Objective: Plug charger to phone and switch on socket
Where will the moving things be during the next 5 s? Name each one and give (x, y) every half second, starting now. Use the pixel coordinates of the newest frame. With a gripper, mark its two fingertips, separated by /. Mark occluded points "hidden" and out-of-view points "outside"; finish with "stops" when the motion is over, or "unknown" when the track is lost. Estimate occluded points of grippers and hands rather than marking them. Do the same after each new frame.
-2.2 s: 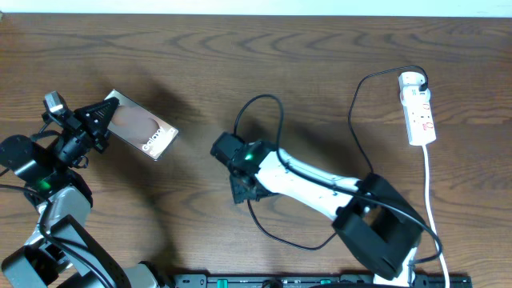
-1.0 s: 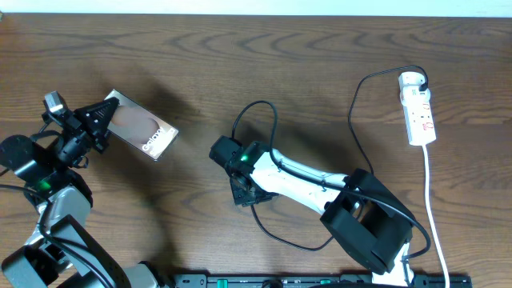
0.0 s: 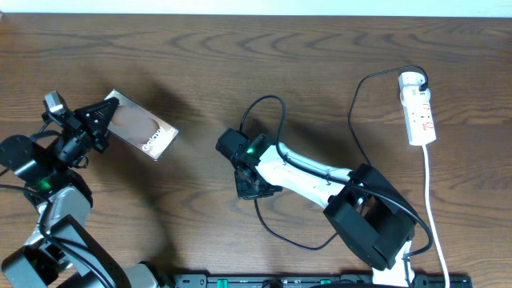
Galaxy smartphone: (141, 125) (141, 125) (141, 125) (143, 130) (147, 133) (151, 135) (157, 135) (165, 134) (166, 131) stops
black charger cable: (370, 166) (370, 165) (370, 162) (352, 168) (346, 170) (341, 172) stops
robot's left gripper: (117, 101)/(116, 101) (117, 101)/(116, 101) (117, 101)/(116, 101) (121, 105)/(121, 104) (130, 111)/(130, 110) (136, 108)/(136, 108) (134, 106)/(134, 106) (150, 103)/(150, 103) (152, 100)/(152, 100) stops
robot's right gripper: (253, 192)/(259, 192) (256, 192)/(257, 192) (255, 190)/(255, 190) (220, 172)/(220, 172) (207, 180)/(207, 180) (202, 182)/(202, 182) (203, 183)/(203, 183) (202, 182)/(202, 182) (203, 181)/(203, 181) (203, 180)/(203, 180) (200, 173)/(200, 173)

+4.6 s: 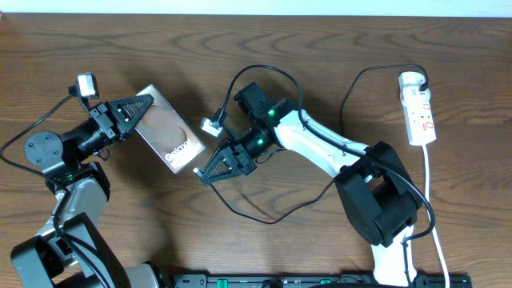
robot's right gripper: (202, 180)/(202, 180) (200, 173)/(200, 173) (200, 173)/(200, 173) (200, 173)/(200, 173) (200, 173)/(200, 173) (200, 172)/(200, 172) (199, 171)/(199, 171) (200, 172)/(200, 172) (200, 172)/(200, 172) (200, 171)/(200, 171) (203, 166)/(203, 166)

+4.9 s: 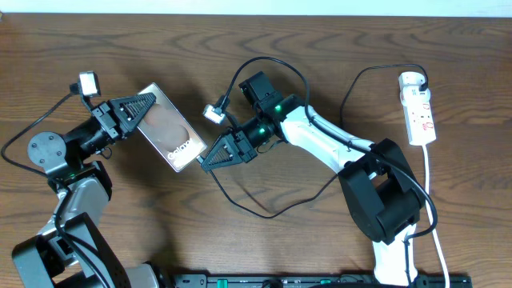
Galaxy smartphone: (170, 127) (170, 126) (170, 125) (170, 124) (172, 122) (171, 122) (171, 122) (171, 122) (171, 122) (174, 120) (176, 119)

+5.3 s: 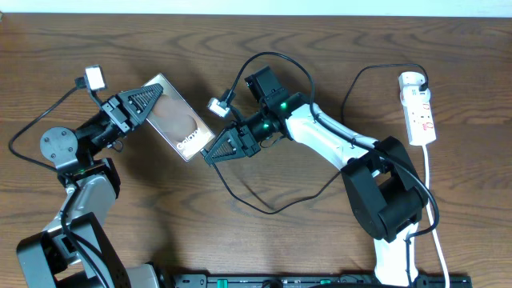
Galaxy smartphone: (178, 118) (180, 121) (177, 124) (155, 125) (153, 142) (158, 169) (156, 184) (161, 189) (164, 185) (167, 181) (170, 178)
robot's left gripper: (161, 88)/(161, 88) (161, 88)/(161, 88) (169, 93)/(169, 93) (144, 94)/(144, 94) (130, 114)/(129, 114) (137, 153)/(137, 152) (135, 170)/(136, 169) (139, 179)/(140, 172) (139, 179)/(141, 171) (128, 138)/(132, 128) (161, 113)/(165, 107)
robot's right gripper: (206, 159)/(206, 159) (205, 158)/(205, 158) (208, 162)/(202, 154) (210, 157)/(205, 148) (224, 129)/(242, 125) (241, 122)/(267, 118) (242, 121)/(268, 118) (242, 122)/(268, 118) (242, 122)/(268, 119) (242, 122)/(269, 119) (249, 119)/(278, 116)

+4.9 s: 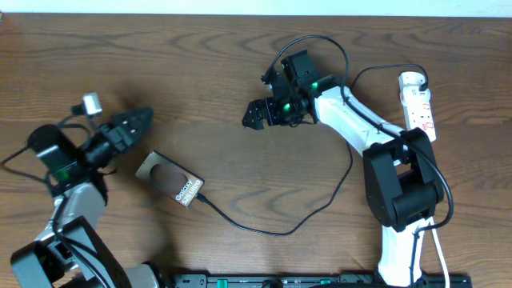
robot's left gripper: (150, 115)/(154, 110) (201, 117)/(211, 106) (210, 108)/(234, 98) (208, 98)/(234, 89) (208, 98)/(234, 90) stops
robot's right gripper: (245, 121)/(273, 118) (273, 80)/(310, 76) (356, 55)/(397, 60) (442, 66)/(480, 77) (421, 88)/(448, 98) (400, 94)/(424, 101) (398, 95)/(425, 102) (399, 96)/(427, 103) (398, 95)/(426, 104) stops

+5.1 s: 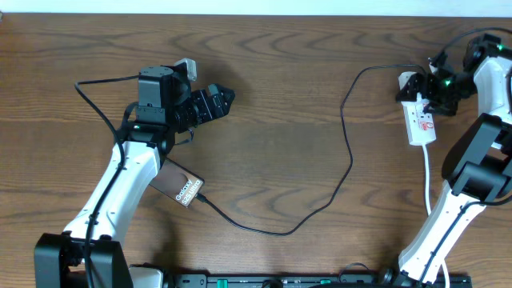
robot's left gripper: (207, 102)/(234, 93) (207, 102)/(234, 93) (206, 103)/(233, 94) (202, 104)/(229, 95) (202, 104)/(229, 95) (202, 106)/(229, 96) (177, 117)/(211, 107) (159, 120)/(203, 133) (151, 150)/(192, 162) (135, 166)/(172, 162) (135, 166)/(171, 162)
robot's right gripper: (398, 97)/(424, 109) (422, 74)/(457, 89) (438, 52)/(484, 66) (364, 56)/(420, 53) (337, 74)/(389, 73) stops

